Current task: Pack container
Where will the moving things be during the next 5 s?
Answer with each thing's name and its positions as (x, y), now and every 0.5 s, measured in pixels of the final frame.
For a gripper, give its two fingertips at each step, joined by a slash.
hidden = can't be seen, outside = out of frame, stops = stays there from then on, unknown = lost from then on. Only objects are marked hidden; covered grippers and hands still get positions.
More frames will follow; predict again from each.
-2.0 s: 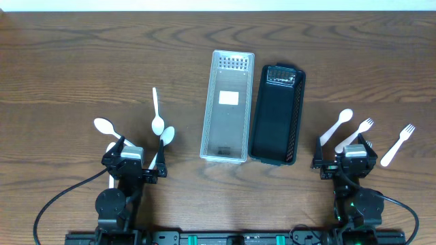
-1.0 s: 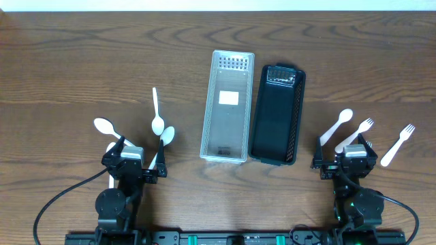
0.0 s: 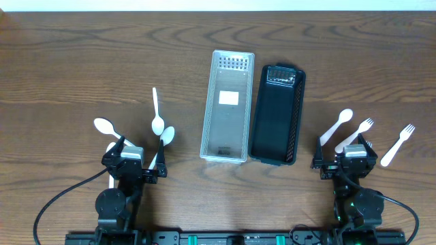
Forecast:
robot's left gripper: (125, 137)/(161, 142) (125, 139)/(161, 142) (102, 118)/(143, 116) stops
robot's right gripper: (318, 137)/(357, 135) (315, 137)/(352, 136) (327, 102)/(366, 105) (327, 96)/(327, 96) (299, 97)/(299, 97) (293, 98)/(299, 98) (347, 93)/(376, 110) (337, 107)/(362, 125) (333, 105)/(356, 123) (336, 107)/(349, 117) (337, 108)/(347, 116)

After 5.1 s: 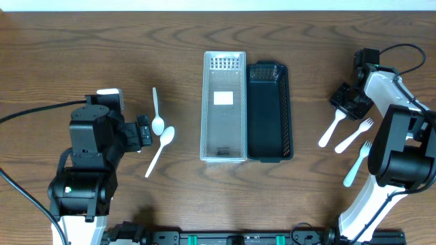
white thick-handled spoon: (333, 127) (332, 123) (331, 120) (320, 116) (275, 113) (264, 127) stops
robot's right gripper: (337, 108)/(348, 116) (338, 111)/(346, 117) (338, 113)/(345, 118) (322, 79)/(331, 82) (265, 91)/(274, 91) (254, 105)/(276, 104) (344, 59)/(372, 73) (369, 102)/(391, 121) (358, 114)/(380, 132) (356, 117)/(377, 134) (358, 121)/(375, 135)

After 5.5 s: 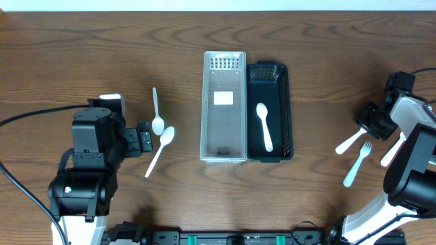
white plastic fork: (356, 137) (339, 117) (322, 98) (274, 115) (255, 125) stops
robot's right gripper: (362, 125)/(370, 131) (358, 124)/(363, 129) (338, 75)/(344, 79) (262, 93)/(269, 93) (255, 109)/(268, 108) (302, 74)/(337, 86) (361, 113)/(388, 138) (353, 130)/(379, 152) (352, 131)/(377, 152) (349, 135)/(374, 155) (351, 136)/(371, 152)

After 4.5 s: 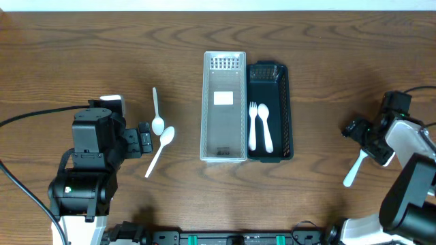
pale mint plastic fork: (358, 164) (358, 164) (356, 163) (353, 162) (351, 161) (345, 159) (341, 158) stops
robot's right gripper: (349, 135)/(374, 155) (351, 136)/(371, 152) (352, 142)/(366, 153) (354, 145)/(362, 152) (354, 145)/(362, 151) (332, 126)/(342, 131) (322, 103)/(335, 106) (329, 122)/(349, 125) (327, 133)/(348, 138) (327, 138)/(347, 142) (328, 138)/(343, 142)

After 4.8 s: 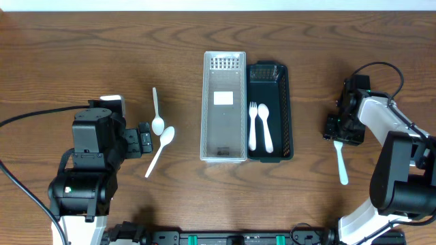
pale mint plastic fork: (340, 159) (339, 159) (336, 159) (334, 159) (309, 142) (280, 123) (261, 125) stops
robot's right gripper: (328, 138)/(343, 141) (329, 140)/(342, 143) (333, 141)/(341, 143) (334, 141)/(341, 143) (326, 130)/(333, 131) (276, 92)/(283, 92) (258, 102)/(274, 101) (334, 72)/(357, 81) (402, 104)/(428, 125) (398, 129)/(419, 150) (392, 136)/(409, 152)

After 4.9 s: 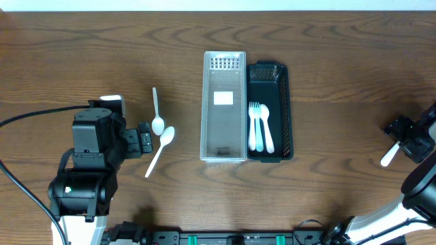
white plastic fork: (398, 145) (396, 145) (377, 141) (313, 121) (273, 110) (272, 113) stops
robot's left gripper: (105, 126)/(144, 124) (105, 126)/(144, 124) (105, 126)/(144, 124) (105, 126)/(144, 125) (105, 127)/(144, 125) (109, 135)/(148, 135) (116, 129)/(153, 133) (137, 137)/(168, 144) (143, 138)/(172, 146) (151, 148)/(166, 151) (158, 150)/(159, 150)
robot's right gripper: (390, 134)/(410, 154) (399, 141)/(403, 144) (382, 135)/(384, 136) (301, 78)/(303, 78) (264, 108)/(271, 108) (258, 84)/(279, 82) (361, 69)/(390, 80) (359, 90)/(385, 103) stops

